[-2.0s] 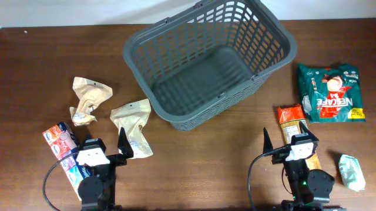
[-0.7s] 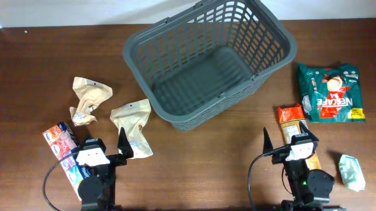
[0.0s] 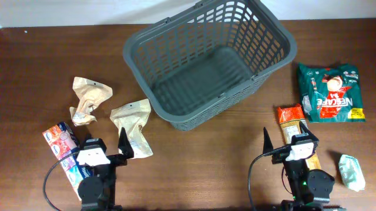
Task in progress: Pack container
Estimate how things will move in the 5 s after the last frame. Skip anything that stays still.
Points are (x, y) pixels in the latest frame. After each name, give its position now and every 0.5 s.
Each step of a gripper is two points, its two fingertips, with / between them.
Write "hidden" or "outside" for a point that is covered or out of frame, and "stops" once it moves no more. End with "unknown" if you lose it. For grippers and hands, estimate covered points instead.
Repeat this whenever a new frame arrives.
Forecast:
robot's left gripper: (92, 134)/(122, 129) (88, 122)/(122, 122) (73, 76)/(116, 84) (110, 92)/(110, 92) (147, 124)/(147, 124) (185, 182)/(185, 182) (195, 149)/(195, 149) (191, 133)/(191, 133) (190, 128)/(190, 128) (191, 128)/(191, 128) (194, 126)/(194, 126)
robot's right gripper: (266, 129)/(298, 123) (276, 127)/(310, 116) (287, 140)/(325, 119) (299, 127)/(299, 127) (338, 110)/(338, 110) (321, 80)/(321, 80) (329, 72)/(329, 72) (300, 71)/(300, 71) (279, 60)/(279, 60) (256, 50)/(256, 50) (267, 40)/(267, 40)

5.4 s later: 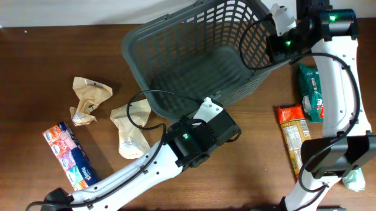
grey plastic basket: (208, 61) (214, 55) (219, 50) (221, 51) stops
robot's left gripper: (194, 126)/(194, 126) (180, 113)/(180, 113) (169, 100)/(169, 100) (172, 94)/(172, 94) (170, 91)/(170, 91) (143, 98)/(174, 110) (43, 95)/(97, 86) (19, 87)/(63, 69) (63, 75)/(94, 65) (67, 77)/(98, 68) (69, 76)/(100, 68)
robot's right gripper: (267, 52)/(267, 52) (268, 63)/(268, 63) (268, 68)/(268, 68) (268, 70)/(268, 70) (266, 72)/(266, 72) (247, 54)/(275, 47) (266, 21)/(303, 12) (342, 47)/outside (324, 123)/(368, 139) (345, 98)/(374, 120) (335, 115)/(359, 127)

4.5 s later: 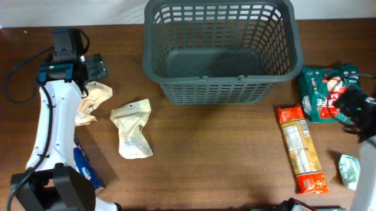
green Nescafe bag: (331, 93) (331, 93) (331, 93) (331, 93) (331, 91) (338, 81) (345, 70) (351, 14) (317, 22) (274, 49) (248, 64)
robot's left gripper: (67, 77)/(98, 68) (69, 76)/(100, 68) (74, 77)/(105, 69) (79, 77)/(109, 69) (86, 75)/(116, 69) (86, 75)/(117, 69) (86, 75)/(117, 69) (86, 73)/(117, 67) stops
robot's right gripper: (345, 98)/(374, 120) (335, 115)/(359, 127) (364, 80)/outside (346, 91)/(369, 92) (327, 99)/(346, 102) (329, 95)/(330, 95) (347, 80)/(347, 80) outside outside (256, 45)/(256, 45) (244, 46)/(268, 33)

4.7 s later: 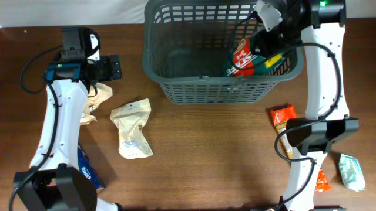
green Nescafe bag: (256, 60) (243, 66) (235, 70) stops
orange spaghetti pack: (300, 149) (300, 149) (300, 149) (300, 149) (300, 149) (300, 149) (300, 147) (312, 126) (334, 93) (355, 6) (224, 12)
robot's left gripper: (86, 72)/(117, 67) (85, 71)/(116, 67) (84, 71)/(115, 67) (82, 68)/(112, 65) (81, 66)/(112, 63) stops
robot's right gripper: (253, 52)/(256, 51) (266, 15)/(301, 4) outside (314, 145)/(354, 155) (294, 138)/(326, 133) (287, 140)/(313, 132) (281, 153)/(304, 144) (294, 134)/(295, 134) (335, 87)/(336, 87) outside (220, 4)/(221, 4)

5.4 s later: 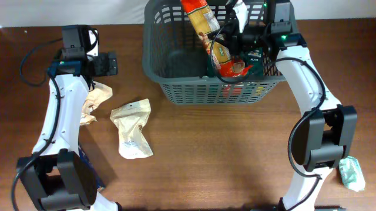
orange spaghetti pack: (211, 35) (201, 69) stops
small mint-green packet: (351, 172) (351, 172) (351, 172) (351, 172) (351, 172) (351, 172) (351, 170) (351, 167) (349, 162) (346, 158) (342, 118)
robot's right gripper: (209, 35)/(210, 33) (208, 31)/(219, 11) (371, 25)/outside outside outside/(358, 202) outside/(362, 195) (361, 155)/(343, 176) (361, 155)/(341, 174) (363, 158)/(342, 176) (354, 164)/(340, 176) (355, 152)/(354, 153)

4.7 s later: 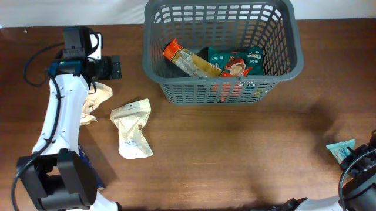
small mint-green packet: (345, 156) (340, 92) (334, 28) (252, 31) (207, 49) (183, 72) (182, 84) stops
robot's left gripper: (87, 69)/(117, 67) (87, 69)/(117, 67) (88, 66)/(118, 64) (93, 66)/(122, 64) (95, 68)/(124, 66) (93, 68)/(123, 67) (69, 73)/(100, 69) (62, 98)/(91, 91) (77, 104)/(102, 105) (89, 101)/(90, 101) outside
robot's right gripper: (348, 169)/(347, 170) (373, 106)/(373, 107) outside (234, 13)/(235, 12) (209, 39)/(218, 39) (216, 52)/(237, 50) (289, 8)/outside (365, 15)/outside (359, 17)/outside (356, 17)/outside (354, 15)/outside

